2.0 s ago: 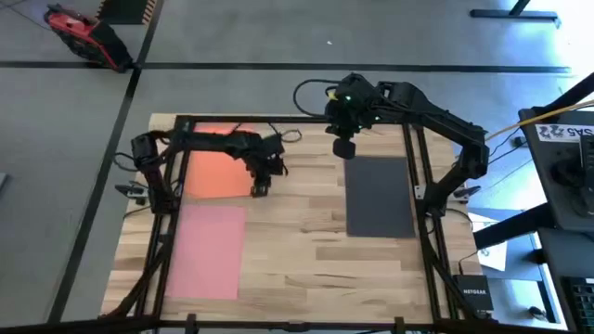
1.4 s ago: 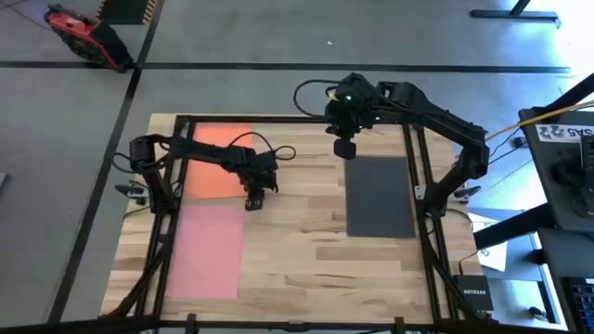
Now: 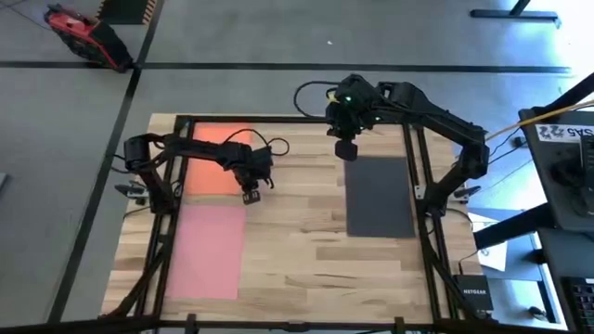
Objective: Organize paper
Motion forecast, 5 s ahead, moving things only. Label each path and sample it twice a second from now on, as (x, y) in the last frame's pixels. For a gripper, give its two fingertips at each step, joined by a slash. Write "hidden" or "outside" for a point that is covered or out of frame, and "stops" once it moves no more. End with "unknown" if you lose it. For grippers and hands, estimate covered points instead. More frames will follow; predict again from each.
black paper sheet: (379, 196) (379, 196) (379, 196) (379, 196) (379, 196) (379, 196) (379, 196) (378, 194) (377, 191) (374, 189) (370, 186)
left gripper: (241, 179)/(241, 176) (240, 179)/(240, 176) (241, 179)/(241, 176) (278, 182)/(278, 180) (293, 183)/(294, 181) (295, 181)/(296, 179) stops
right gripper: (348, 138)/(351, 138) (349, 139)/(352, 139) (349, 139)/(352, 139) (366, 154)/(368, 154) (371, 160)/(373, 160) (368, 161)/(371, 161) (365, 162)/(368, 162) (363, 162)/(366, 162) (360, 161)/(363, 161) (353, 158)/(355, 158) (343, 151)/(346, 152)

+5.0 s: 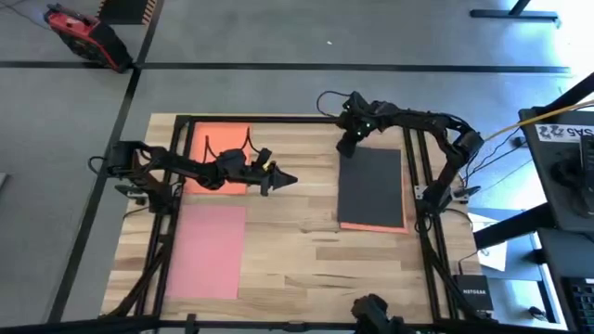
black paper sheet: (370, 186) (370, 186) (370, 186) (369, 186) (355, 179) (331, 172) (311, 170) (298, 180) (295, 201) stops
left gripper: (298, 181)/(298, 179) (298, 181)/(298, 179) (298, 181)/(298, 179) (298, 182)/(298, 180) (298, 182)/(298, 180) (298, 183)/(298, 181) (298, 188)/(298, 186) (297, 193)/(298, 190) (293, 194)/(294, 192) (286, 192)/(287, 190) (285, 188)/(286, 186)
right gripper: (343, 151)/(346, 152) (348, 150)/(351, 151) (351, 153)/(355, 154) (350, 153)/(353, 154) (339, 145)/(342, 146) (318, 138)/(321, 139) (304, 133)/(307, 134) (302, 131)/(308, 132) (310, 137)/(319, 138) (318, 155)/(325, 155) (324, 175)/(329, 173)

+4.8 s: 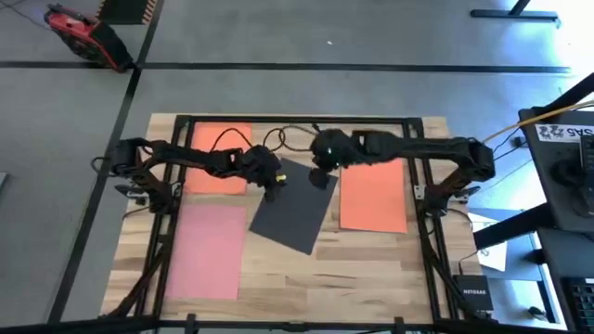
black paper sheet: (294, 205) (294, 202) (294, 190) (292, 178) (290, 171) (287, 164) stops
left gripper: (284, 186)/(285, 184) (286, 191)/(287, 189) (286, 184)/(287, 182) (285, 174)/(286, 172) (283, 168)/(284, 166) (282, 161)/(282, 159) (283, 160)/(284, 158) (290, 163)/(291, 162) (302, 171)/(302, 169) (307, 178)/(307, 176) (307, 181)/(307, 180)
right gripper: (322, 173)/(328, 171) (327, 179)/(331, 176) (329, 182)/(332, 178) (329, 182)/(332, 178) (329, 182)/(332, 179) (329, 183)/(332, 179) (335, 184)/(339, 181) (345, 192)/(348, 189) (357, 211)/(359, 208) (359, 221)/(360, 218) (356, 223)/(357, 220)

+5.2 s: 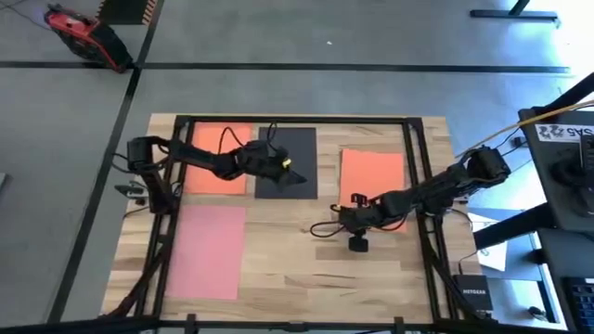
orange paper sheet: (373, 190) (372, 190) (372, 190) (371, 192) (370, 194) (369, 195) (369, 196) (368, 197) stops
left gripper: (306, 182)/(306, 180) (306, 182)/(306, 181) (305, 185)/(306, 183) (305, 187)/(306, 185) (305, 188)/(306, 186) (305, 188)/(306, 186) (305, 189)/(305, 187) (304, 191)/(305, 189) (303, 193)/(304, 192) (303, 196)/(303, 194) (300, 203)/(302, 202)
right gripper: (355, 223)/(356, 220) (353, 223)/(354, 220) (351, 223)/(352, 220) (349, 223)/(350, 221) (347, 225)/(348, 222) (346, 225)/(347, 222) (345, 225)/(346, 223) (344, 228)/(345, 225) (343, 232)/(345, 229) (342, 236)/(344, 232) (344, 240)/(347, 237)

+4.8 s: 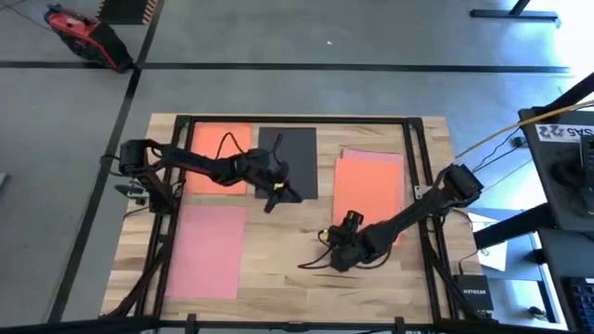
orange paper sheet: (366, 201) (368, 199) (354, 201) (339, 200) (325, 200) (321, 199) (319, 198) (314, 195) (305, 182) (284, 166) (263, 157)
left gripper: (301, 202)/(302, 200) (300, 205)/(302, 203) (295, 193)/(298, 190) (292, 198)/(296, 192) (289, 203)/(295, 194) (290, 204)/(294, 196) (291, 203)/(293, 198) (288, 199)/(289, 196) (272, 184)/(273, 182) (252, 164)/(252, 162) (233, 152)/(234, 150)
right gripper: (343, 241)/(346, 238) (345, 238)/(347, 236) (329, 236)/(331, 234) (321, 233)/(322, 231) (312, 231)/(314, 229) (309, 228)/(310, 226) (307, 225)/(309, 222) (308, 226)/(311, 218) (316, 222)/(319, 213) (317, 213)/(320, 203) (318, 207)/(320, 198)

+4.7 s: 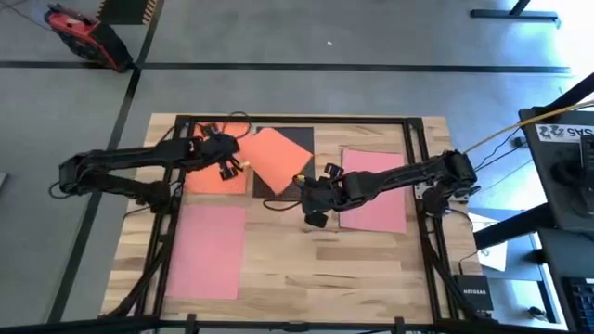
orange paper sheet: (274, 160) (255, 155) (237, 150) (239, 154) (244, 161) (242, 164) (240, 166) (239, 168) stops
left gripper: (243, 155)/(244, 153) (226, 150)/(227, 148) (210, 145)/(211, 143) (211, 152)/(212, 150) (214, 161)/(215, 160) (213, 165)/(213, 163) (211, 169)/(212, 167) (209, 173)/(210, 171) (208, 178)/(210, 171) (212, 182)/(216, 172) (236, 184)/(240, 174)
right gripper: (317, 209)/(320, 199) (318, 206)/(321, 197) (318, 203)/(321, 194) (317, 198)/(320, 189) (316, 194)/(317, 185) (315, 195)/(317, 186) (315, 196)/(316, 186) (315, 197)/(316, 187) (315, 196)/(316, 186) (315, 193)/(316, 184) (315, 186)/(318, 178)

